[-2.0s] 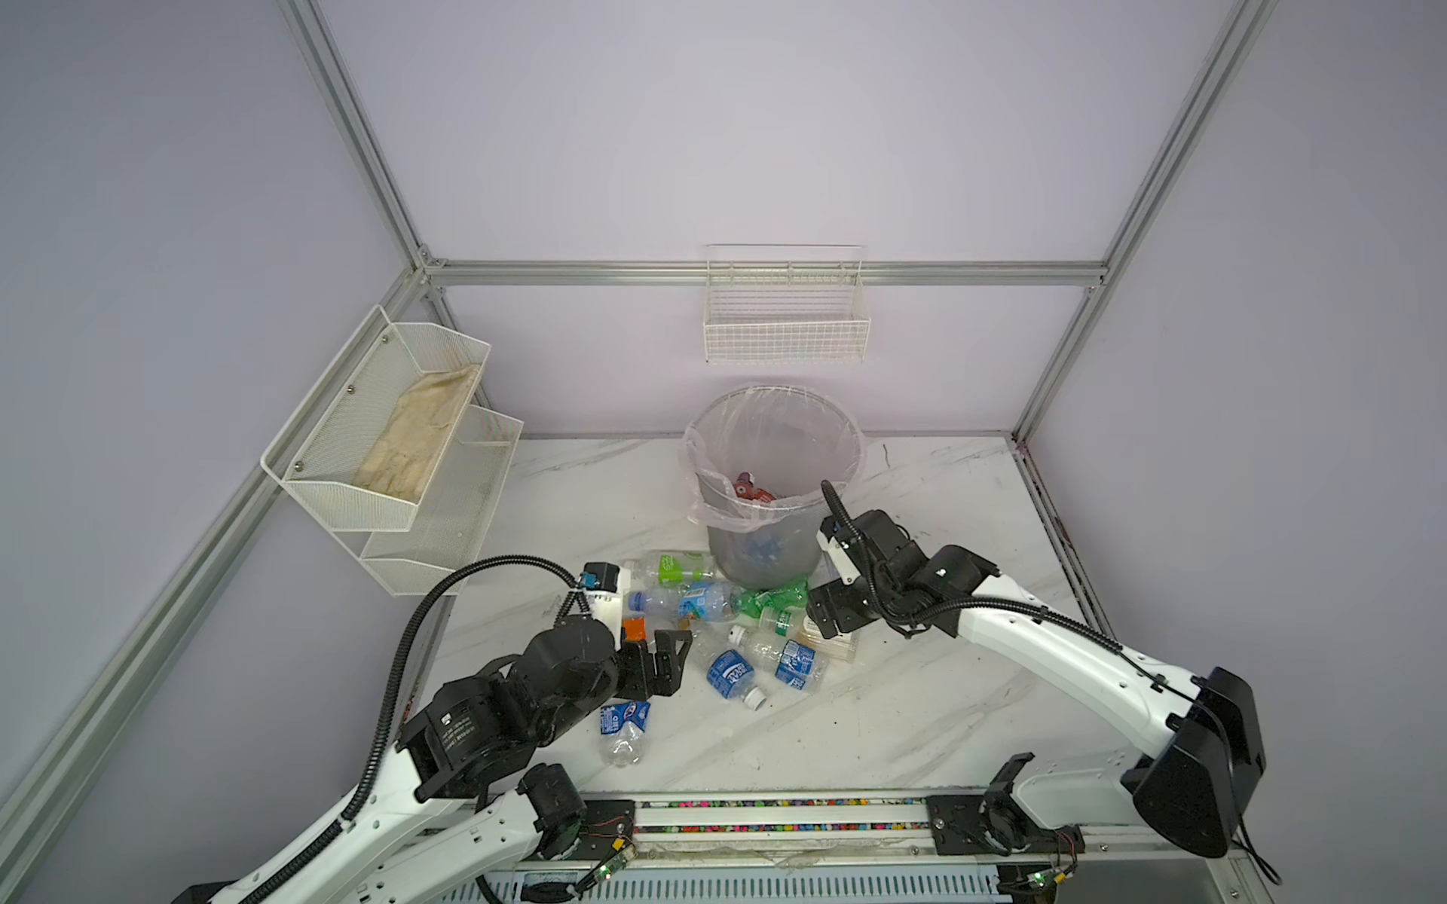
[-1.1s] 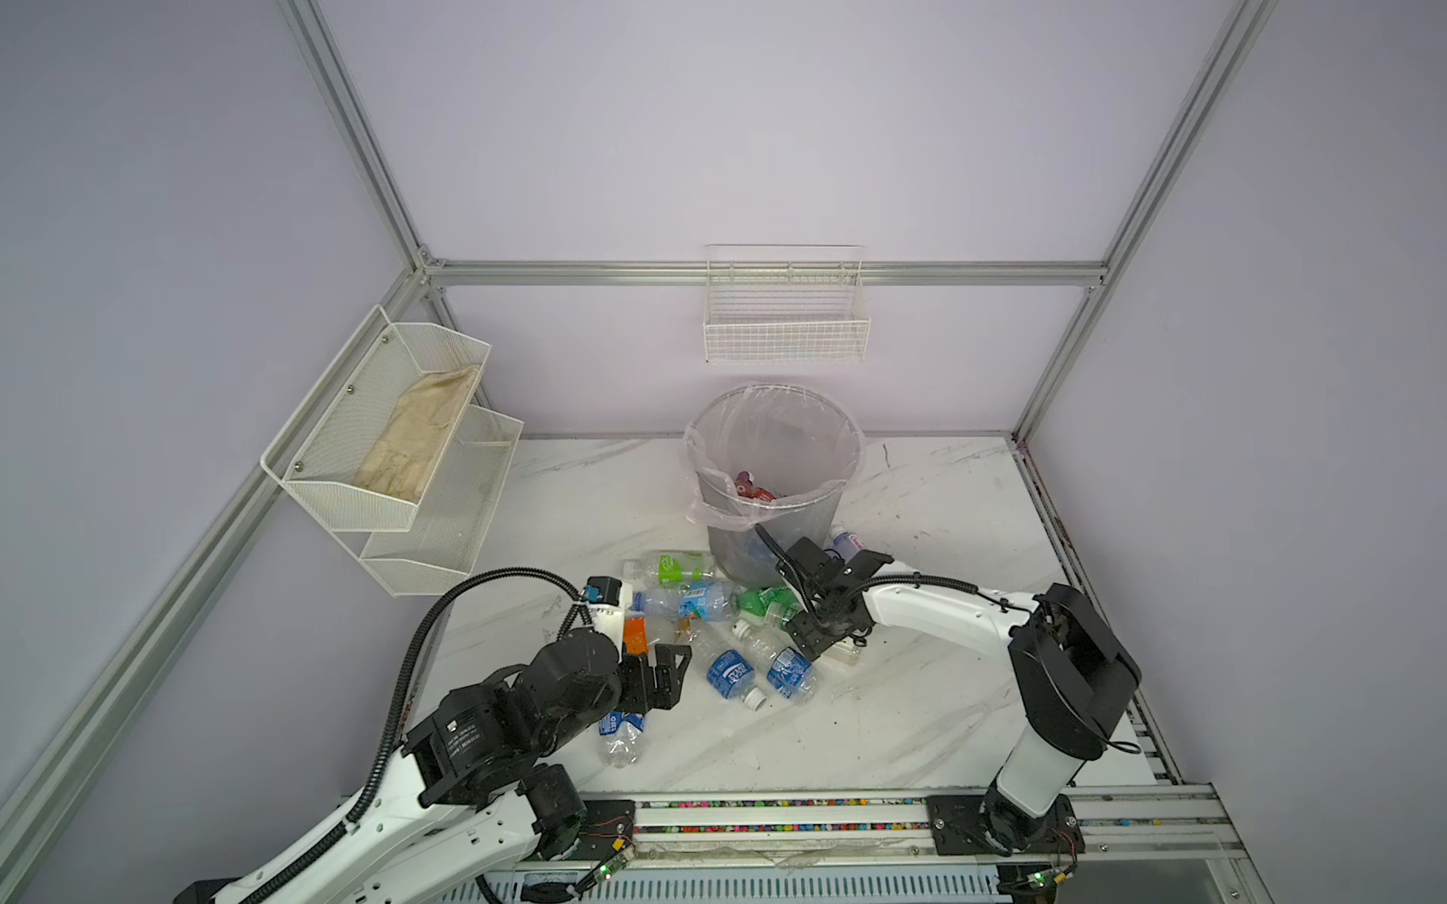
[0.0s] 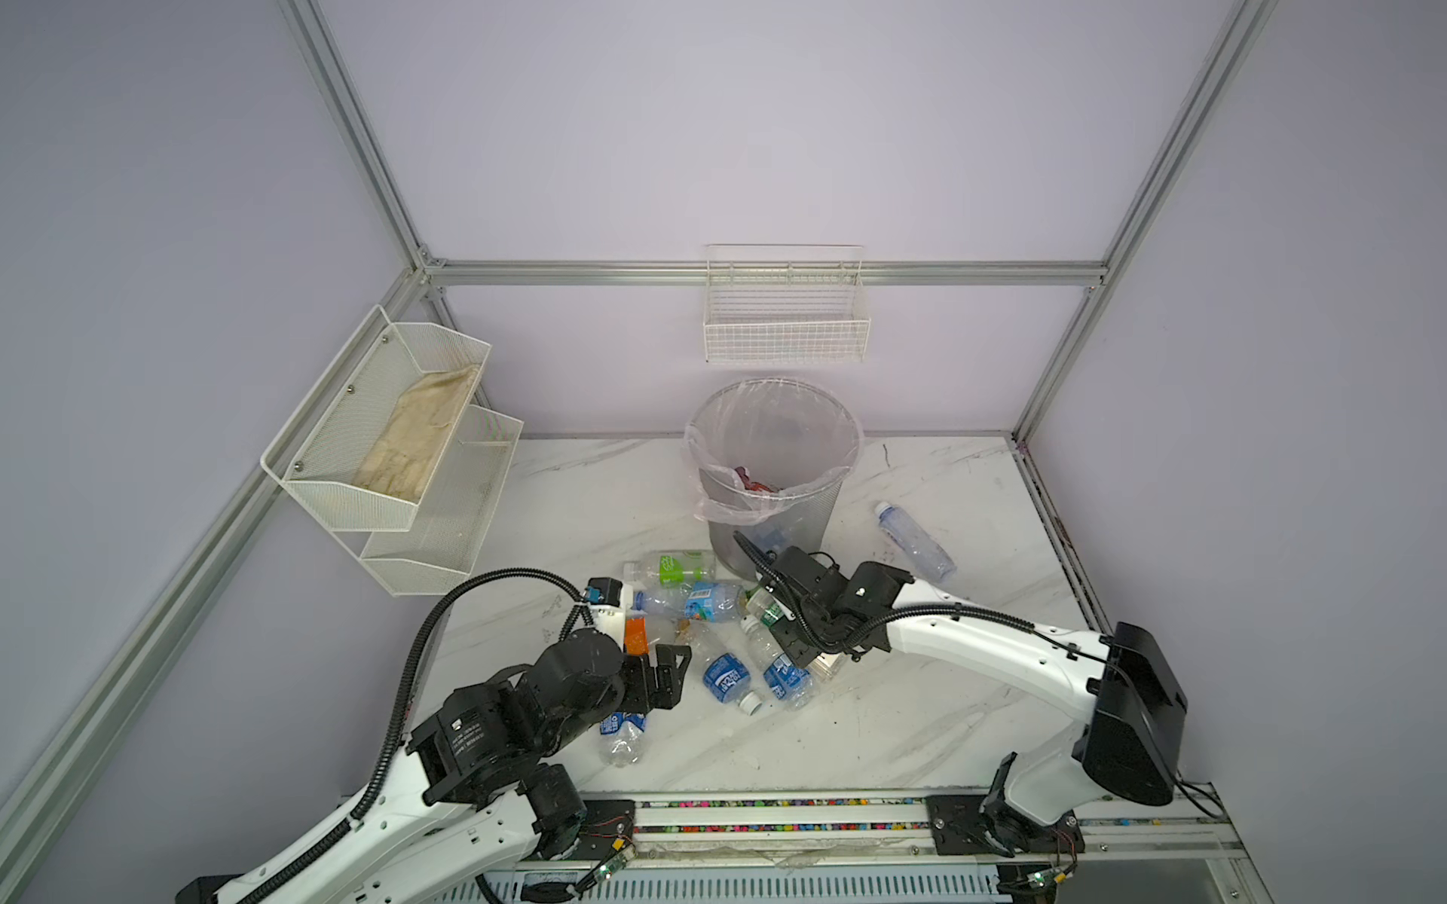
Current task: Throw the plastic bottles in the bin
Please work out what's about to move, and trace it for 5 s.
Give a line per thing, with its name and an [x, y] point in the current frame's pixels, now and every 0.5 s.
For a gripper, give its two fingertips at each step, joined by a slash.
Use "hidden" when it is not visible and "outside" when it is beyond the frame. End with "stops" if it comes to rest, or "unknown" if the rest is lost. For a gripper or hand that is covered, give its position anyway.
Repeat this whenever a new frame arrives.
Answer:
clear bottle with green-white label: [794, 633] [780, 536] [771, 443] [778, 398] [760, 472] stops
blue-label bottle with white cap: [723, 676] [723, 676] [723, 676] [723, 676] [723, 676] [723, 676] [721, 678] [717, 682] [715, 685] [699, 683] [708, 565]
robot's left gripper: [629, 649]/[690, 653] [627, 650]/[687, 652] [627, 652]/[687, 653] [634, 657]/[694, 659] [646, 663]/[706, 667] [667, 670]/[728, 667] [685, 671]/[738, 662] [687, 666]/[730, 652] [695, 677]/[726, 665] [675, 672]/[708, 661] [690, 551]/[730, 550]
robot's right gripper: [782, 643]/[807, 622] [747, 579]/[778, 559] [749, 456]/[788, 442] [749, 408]/[800, 399] [774, 433]/[839, 422] [812, 497]/[876, 489] [858, 528]/[923, 531] [875, 527]/[940, 534] [882, 529]/[947, 539] [882, 541]/[947, 550] [877, 574]/[938, 582]

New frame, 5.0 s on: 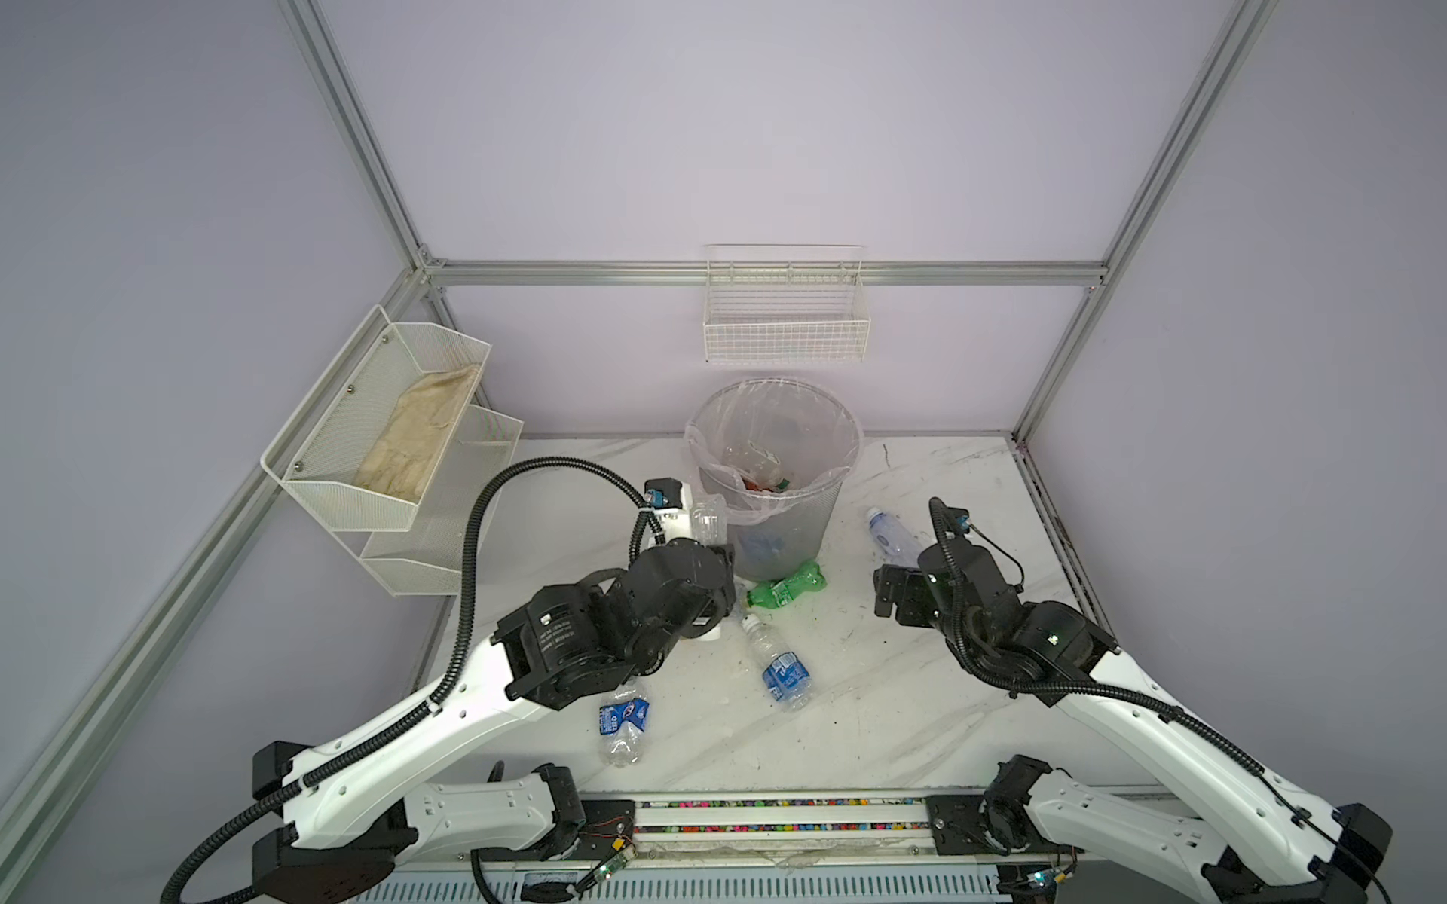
blue-label bottle with white cap: [708, 565] [757, 484] [765, 481] [772, 477] [770, 505] [769, 524] [769, 524] [769, 524] [769, 524] hidden hidden
blue-label bottle with white cap: [778, 664] [778, 664] [778, 664] [778, 664] [778, 664] [778, 664] [778, 664] [777, 664] [772, 652] [753, 588] [733, 525]
robot's left gripper: [690, 551]/[730, 550] [729, 474]/[772, 485] [777, 393]/[818, 406] [751, 404]/[816, 421] [724, 412]/[800, 432] [662, 542]/[733, 556] [619, 637]/[684, 638] [615, 650]/[678, 648] stops
robot's right gripper: [877, 574]/[938, 582] [876, 576]/[937, 584] [877, 576]/[937, 584] [877, 577]/[936, 584] [861, 585]/[919, 590] [833, 604]/[884, 602] [764, 646]/[815, 629] [752, 663]/[794, 646] [752, 667]/[781, 654] [698, 679]/[728, 660] [687, 574]/[724, 556]

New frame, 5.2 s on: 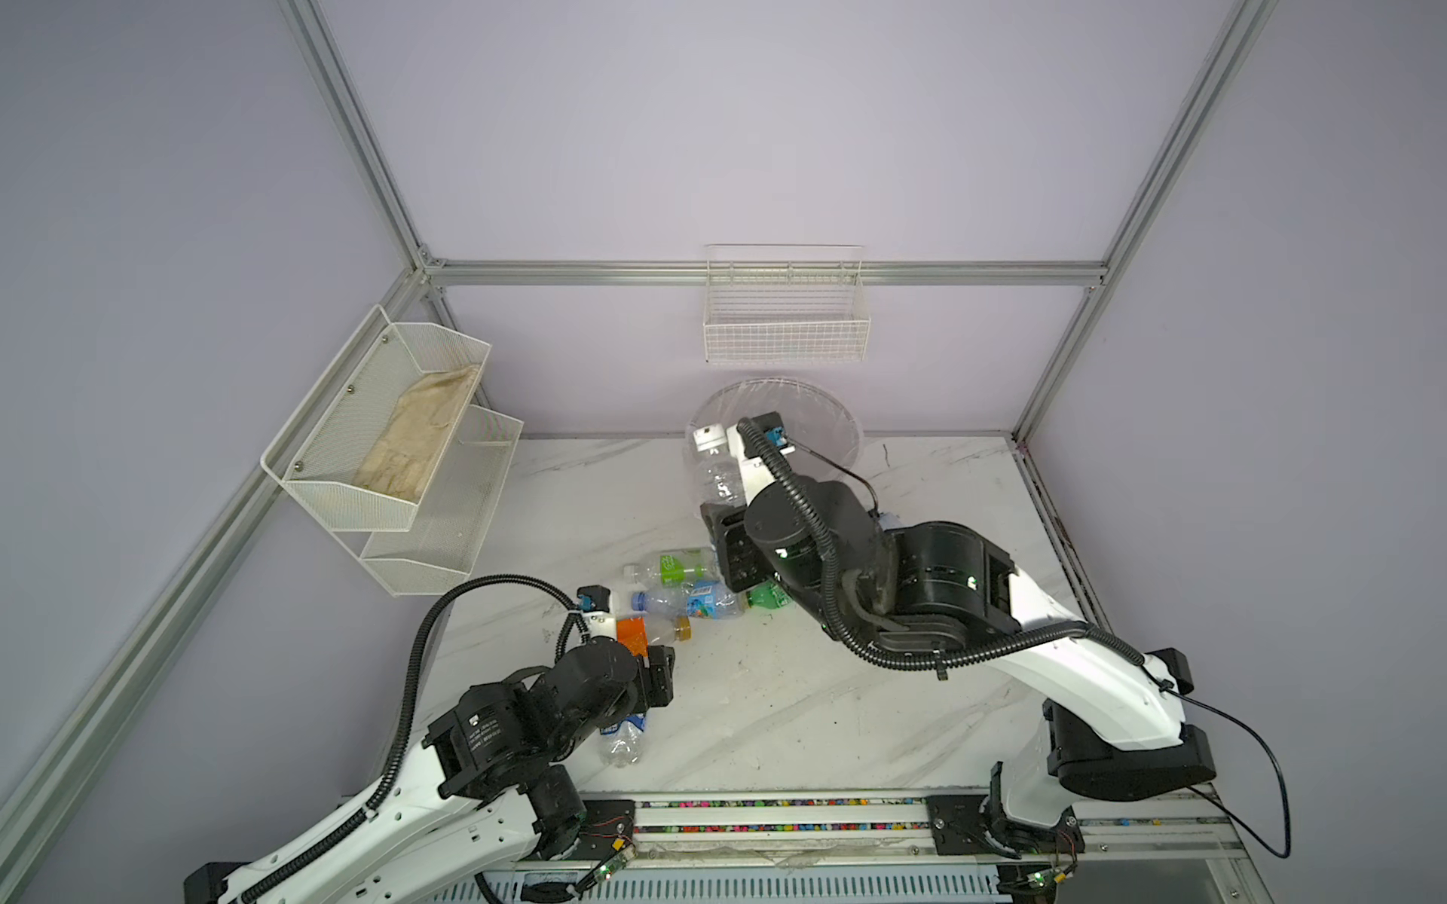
blue-label bottle with white cap: [726, 499] [760, 425] [772, 464] [764, 477] [764, 477] [764, 477] [764, 477] [764, 477] hidden hidden [764, 477]
blue-label bottle with blue cap: [624, 719] [624, 719] [624, 719] [624, 719] [624, 719] hidden [648, 684] [705, 571] [768, 465] [796, 452] [798, 472]
robot's left gripper: [611, 659]/[674, 654] [611, 665]/[674, 660] [605, 676]/[669, 669] [604, 697]/[669, 686] [603, 721]/[666, 708] [622, 726]/[661, 717] [621, 721]/[653, 715] [683, 572]/[722, 574] [755, 447]/[794, 456] [745, 441]/[812, 457] [709, 492]/[785, 517]
robot's right gripper: [705, 510]/[743, 496] [761, 394]/[797, 389] [744, 429]/[805, 418] [784, 449]/[849, 439] [808, 504]/[870, 495] [821, 521]/[883, 515] [831, 527]/[893, 523] [862, 543]/[926, 547] [870, 550]/[932, 557] [879, 540]/[941, 548] [878, 528]/[943, 538]

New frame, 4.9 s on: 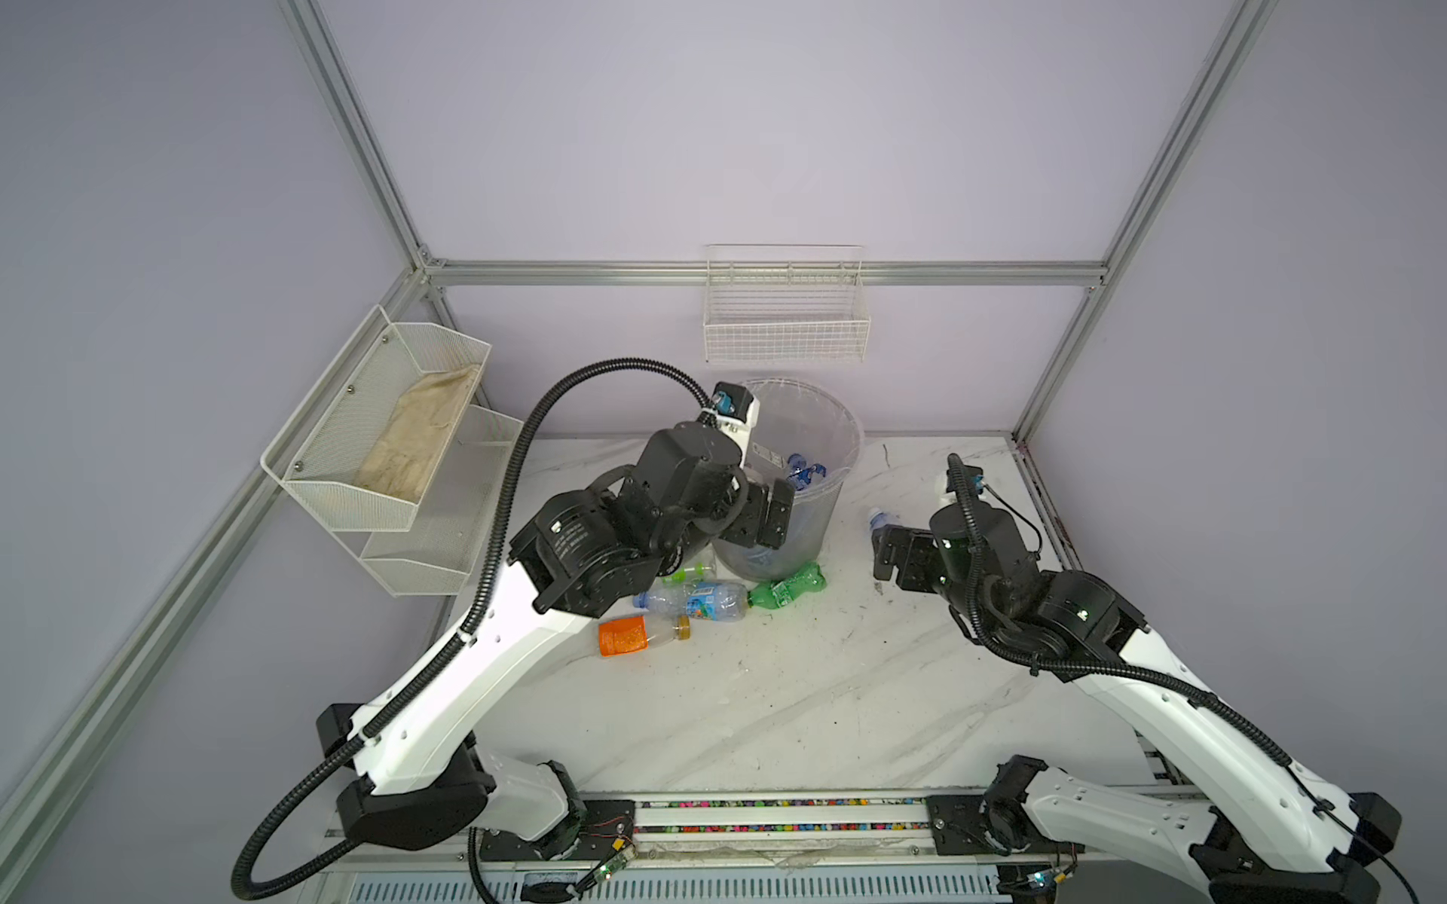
pale blue clear bottle: [907, 549] [907, 549] [907, 549] [907, 549] [901, 551] [900, 547] [945, 438] [907, 384] [812, 382] [779, 452] [774, 468]
robot's left gripper: [715, 466]/[791, 489] [669, 588]/[740, 610] [660, 672]/[725, 688] [666, 693]/[731, 709] [665, 695]/[728, 709] [665, 698]/[722, 708] [665, 696]/[720, 705] [669, 691]/[724, 702] [670, 687]/[725, 699] [669, 685]/[724, 698] [659, 672]/[718, 693]
robot's right gripper: [876, 534]/[940, 543] [916, 496]/[979, 511] [889, 522]/[944, 531] [880, 547]/[930, 553] [880, 557]/[918, 560] [888, 552]/[911, 554] [920, 447]/[943, 451] [877, 396]/[899, 397] [785, 395]/[810, 396] [766, 418]/[826, 416] [810, 451]/[871, 448]

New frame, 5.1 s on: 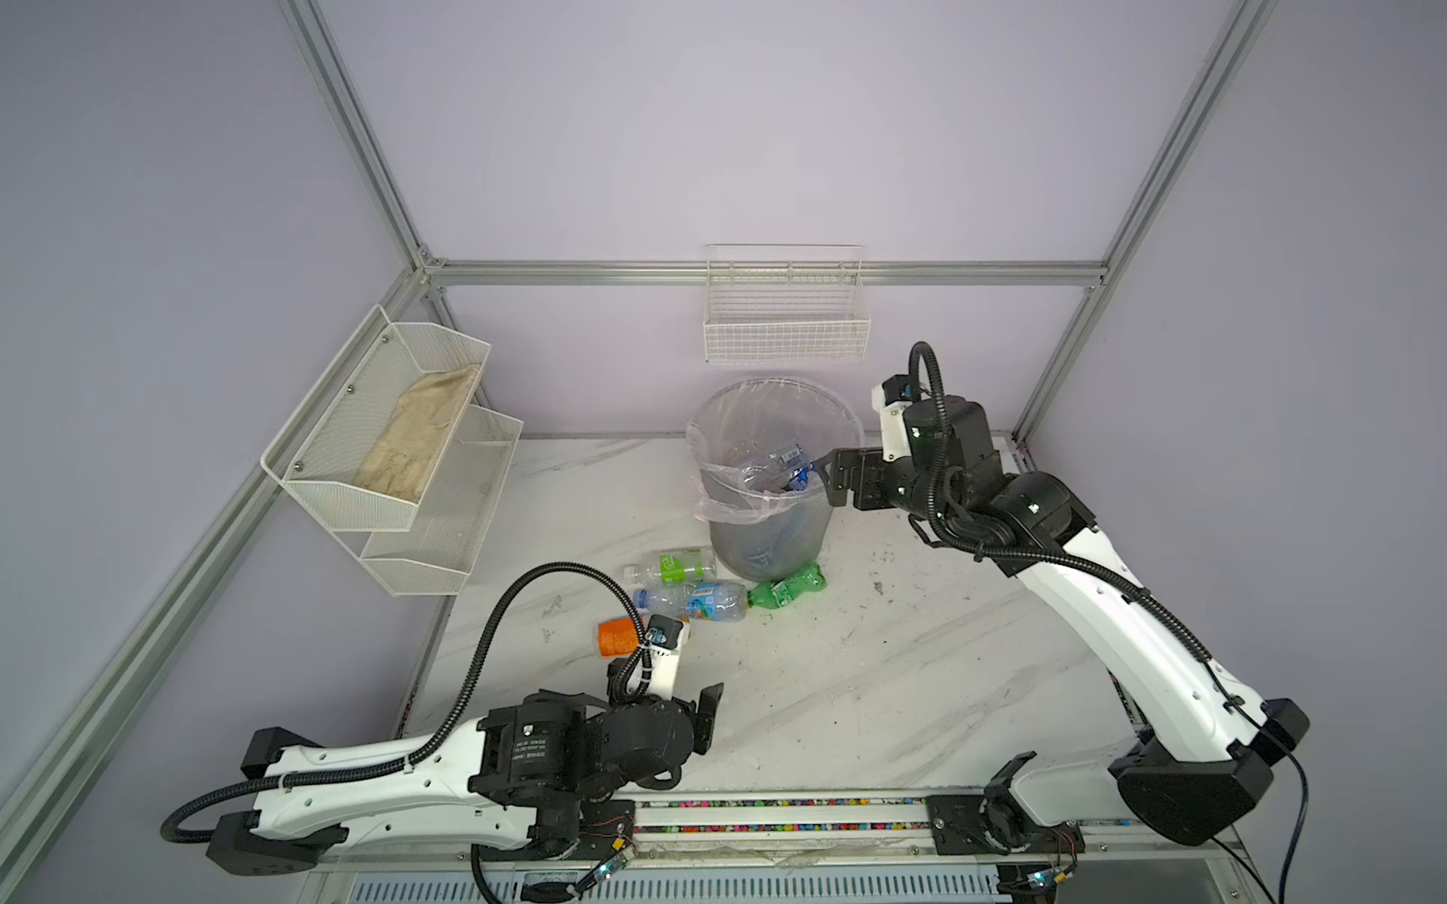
bottle with colourful blue label: [692, 599] [692, 599] [692, 599] hidden hidden hidden hidden [728, 612] [754, 544] [766, 455] [793, 373]
orange-label bottle: [642, 635] hidden hidden [642, 636] [642, 639] [643, 662] [642, 676] hidden hidden [644, 659] [644, 652]
robot's left gripper: [660, 664]/[722, 689] [679, 606]/[740, 645] [702, 591]/[752, 635] [703, 592]/[744, 637] [697, 591]/[735, 632] [709, 603]/[725, 621] [724, 596]/[736, 611] [729, 603]/[739, 618] [748, 541]/[763, 555] [758, 418]/[779, 432] [790, 347]/[808, 357]
robot's right gripper: [818, 465]/[878, 462] [837, 513]/[895, 506] [844, 528]/[901, 520] [854, 538]/[912, 529] [857, 539]/[915, 530] [858, 538]/[916, 530] [863, 543]/[921, 536] [871, 540]/[930, 536] stops

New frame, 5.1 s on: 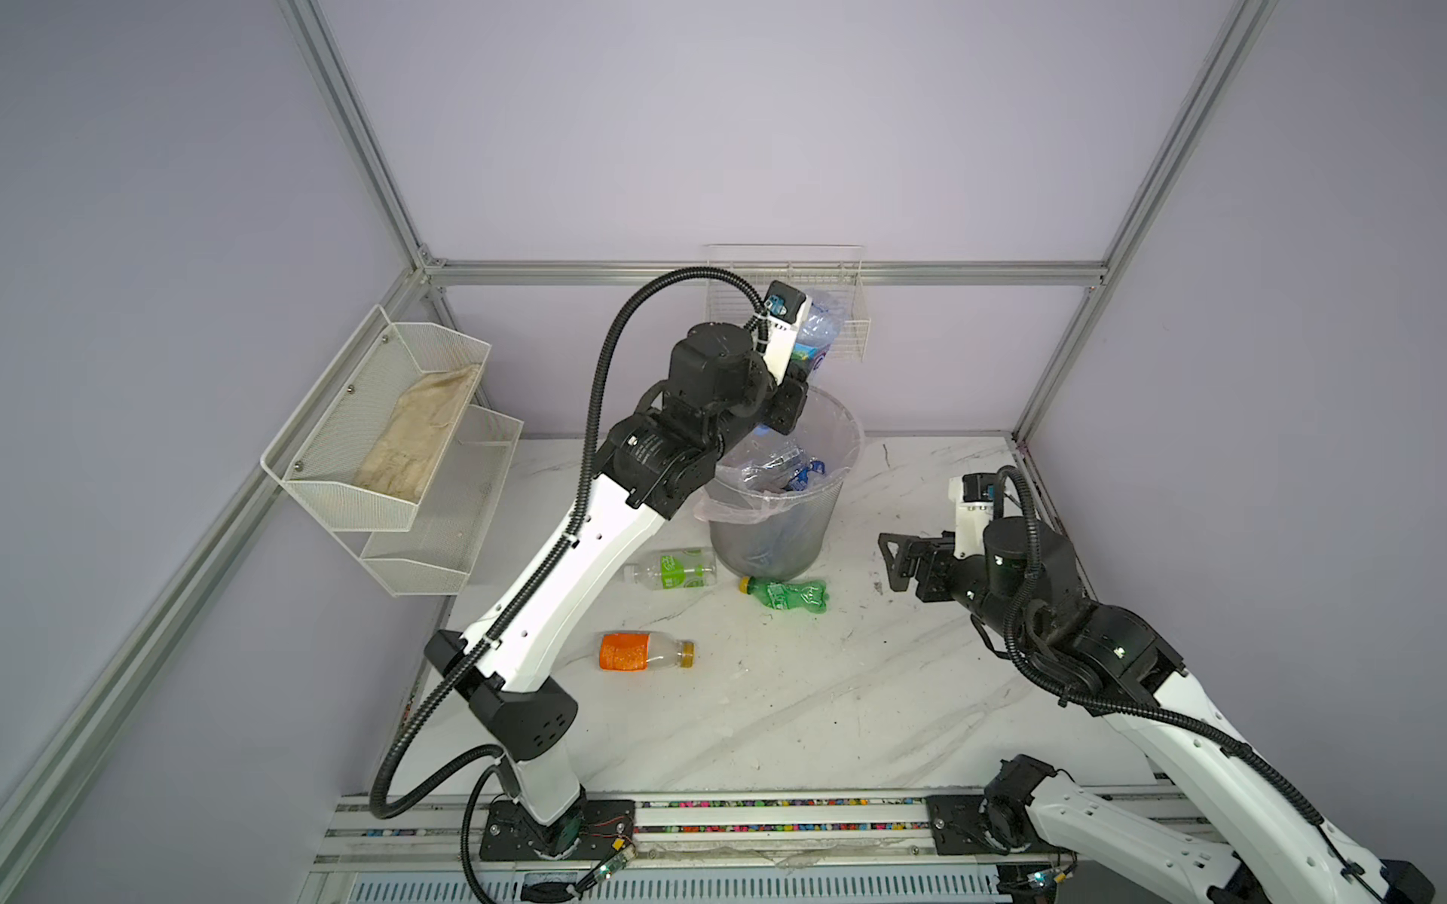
bottle with colourful blue label: [798, 357] [796, 458] stops
orange-label bottle: [644, 651] [642, 658] [642, 658] [642, 658] [642, 658] [642, 658] [642, 661] [634, 662] [630, 613] [671, 472] [778, 362]
robot's left gripper: [783, 349]/[810, 362] [706, 361]/[780, 386] [597, 503]/[671, 520] [555, 617]/[619, 623] [543, 649]/[602, 650] [540, 663]/[595, 663] [536, 673]/[591, 673] [533, 676]/[589, 674] [529, 677]/[585, 675] [537, 673]/[593, 671] [560, 658]/[617, 659]
robot's right gripper: [881, 538]/[940, 537] [879, 540]/[937, 538] [838, 556]/[891, 541] [691, 638]/[737, 589] [628, 662]/[662, 606] [624, 687]/[650, 632] [628, 696]/[651, 643] [634, 688]/[651, 652] [618, 638]/[642, 601] [648, 495]/[693, 463] [758, 375]/[805, 365]

